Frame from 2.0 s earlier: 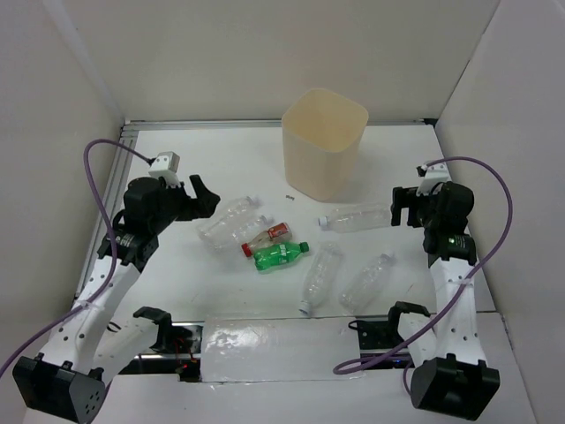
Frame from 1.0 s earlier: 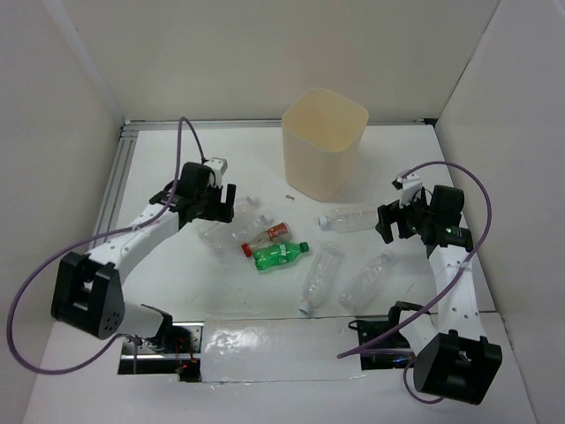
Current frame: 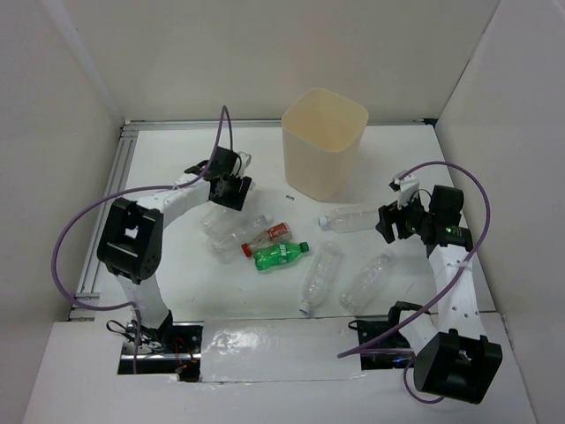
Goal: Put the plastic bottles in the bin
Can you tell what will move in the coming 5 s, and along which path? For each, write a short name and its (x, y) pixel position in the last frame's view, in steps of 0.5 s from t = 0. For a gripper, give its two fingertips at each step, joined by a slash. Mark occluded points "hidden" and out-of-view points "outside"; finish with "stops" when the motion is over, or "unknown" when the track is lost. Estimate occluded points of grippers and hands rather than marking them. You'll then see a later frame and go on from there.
clear plastic bottle: (228, 210) (269, 101) (321, 95) (345, 126) hidden hidden hidden hidden hidden hidden hidden
clear plastic bottle: (238, 237) (238, 237) (238, 237) (238, 237) (238, 237) (238, 237) (238, 236) (237, 235) (239, 236) (241, 229) (261, 153)
clear plastic bottle: (357, 218) (357, 218) (357, 218) (357, 218) (356, 218) (354, 218) (367, 214) (359, 140) (328, 113) (314, 133) hidden
robot's left gripper: (223, 200)/(241, 206) (259, 97)/(279, 104) (314, 88)/(330, 89) (320, 84)/(346, 88) (254, 150)/(283, 161) (223, 210)/(248, 221) (225, 216)/(248, 229) (229, 225)/(249, 237) (233, 227)/(247, 236) (232, 226)/(247, 235) (245, 175)/(260, 182)
robot's right gripper: (377, 226)/(396, 214) (380, 224)/(385, 221) (373, 231)/(385, 222) (367, 238)/(382, 216) (367, 226)/(373, 201) (361, 225)/(359, 209) (384, 227)/(382, 207) (382, 151)/(390, 128) (330, 125)/(338, 104) (326, 134)/(338, 107) (368, 103)/(379, 93)

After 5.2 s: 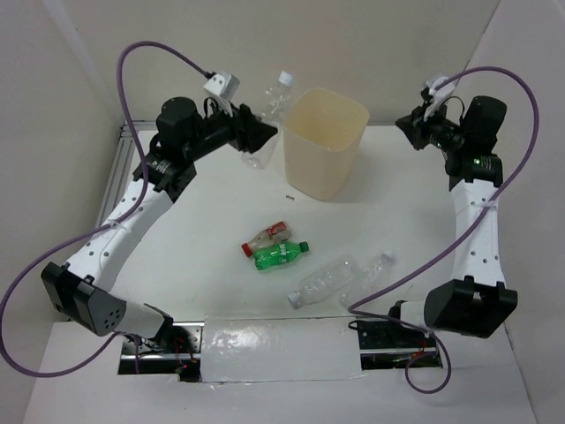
clear plastic bottle: (268, 122) (325, 110) (340, 139) (341, 149) (334, 156) (330, 160) (330, 160) (330, 160) (330, 160) (330, 160) hidden
clear plastic bottle: (323, 282) (323, 282) (323, 282) (323, 282) (321, 253) (323, 183) (320, 117) (305, 122) (303, 128) stops
small bottle with red cap and label: (267, 238) (267, 238) (267, 238) (267, 238) (267, 238) (267, 238) (268, 238) (271, 233) (282, 198) (318, 137) (342, 121)
robot's left gripper: (263, 120)/(278, 129) (327, 99)/(341, 104) (315, 97)/(340, 104) (257, 188)/(283, 201) (235, 219)/(261, 231) (249, 214)/(271, 229) (258, 227)/(276, 241) (269, 234)/(271, 236) (278, 200)/(282, 203) (326, 91)/(331, 93) (322, 112)/(348, 121)
robot's right gripper: (395, 122)/(397, 120) (364, 224)/(377, 202) (350, 265)/(347, 234) (337, 289)/(324, 261) (334, 281)/(326, 266) (336, 199)/(338, 177) (324, 125)/(336, 108) (336, 116)/(353, 96) (391, 156)/(392, 154) (373, 232)/(386, 207) (371, 234)/(385, 222)

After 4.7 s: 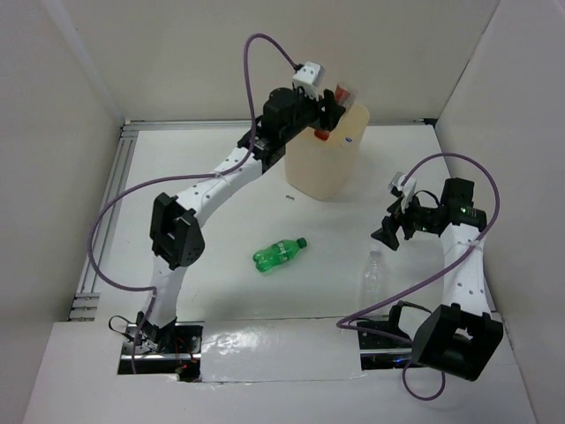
clear plastic bottle: (373, 283) (373, 283) (373, 283) (373, 283) (373, 283) (375, 282) (377, 273) (393, 187) (409, 80) (325, 96) (321, 122)
small bottle with red cap and label: (335, 111) (348, 128) (350, 131) (350, 131) (350, 131) (350, 131) (350, 131) (350, 131) (350, 131) (349, 131) (344, 138)
robot's left gripper: (327, 101)/(346, 109) (320, 113)/(346, 125) (271, 203)/(293, 224) (259, 227)/(281, 247) (262, 227)/(283, 247) (262, 229)/(282, 250) (262, 231)/(281, 253) (267, 235)/(283, 258) (266, 244)/(281, 266) (270, 244)/(282, 260) (273, 243)/(285, 259)
robot's right gripper: (372, 234)/(386, 211) (373, 238)/(387, 219) (371, 239)/(381, 228) (362, 243)/(377, 239) (368, 252)/(387, 249) (369, 255)/(378, 254) (371, 242)/(379, 241) (392, 159)/(401, 152) (426, 44)/(444, 36) (341, 64)/(353, 55) (329, 93)/(356, 71)

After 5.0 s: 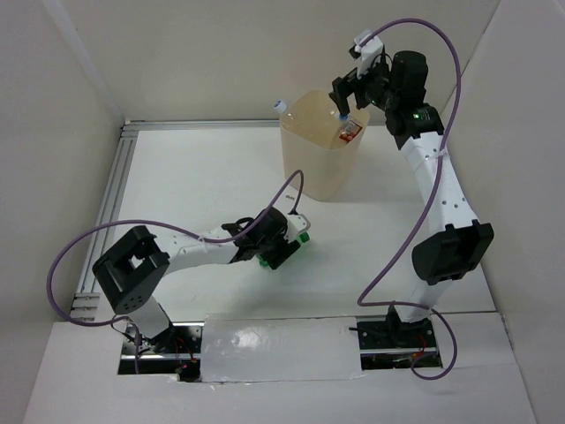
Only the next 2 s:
clear plastic bottle: (321, 122) (318, 141) (318, 141) (322, 140) (322, 138)
green plastic bottle: (282, 250) (319, 182) (332, 105) (316, 110) (311, 112)
robot's left gripper: (273, 243)/(285, 259) (310, 176)/(325, 194) (321, 109)/(342, 116) (304, 94)/(334, 99) (298, 119)/(328, 134)
robot's right gripper: (329, 93)/(356, 71) (390, 94)/(419, 82) (391, 174)/(407, 168) (381, 201)/(405, 190) (380, 207)/(406, 197)

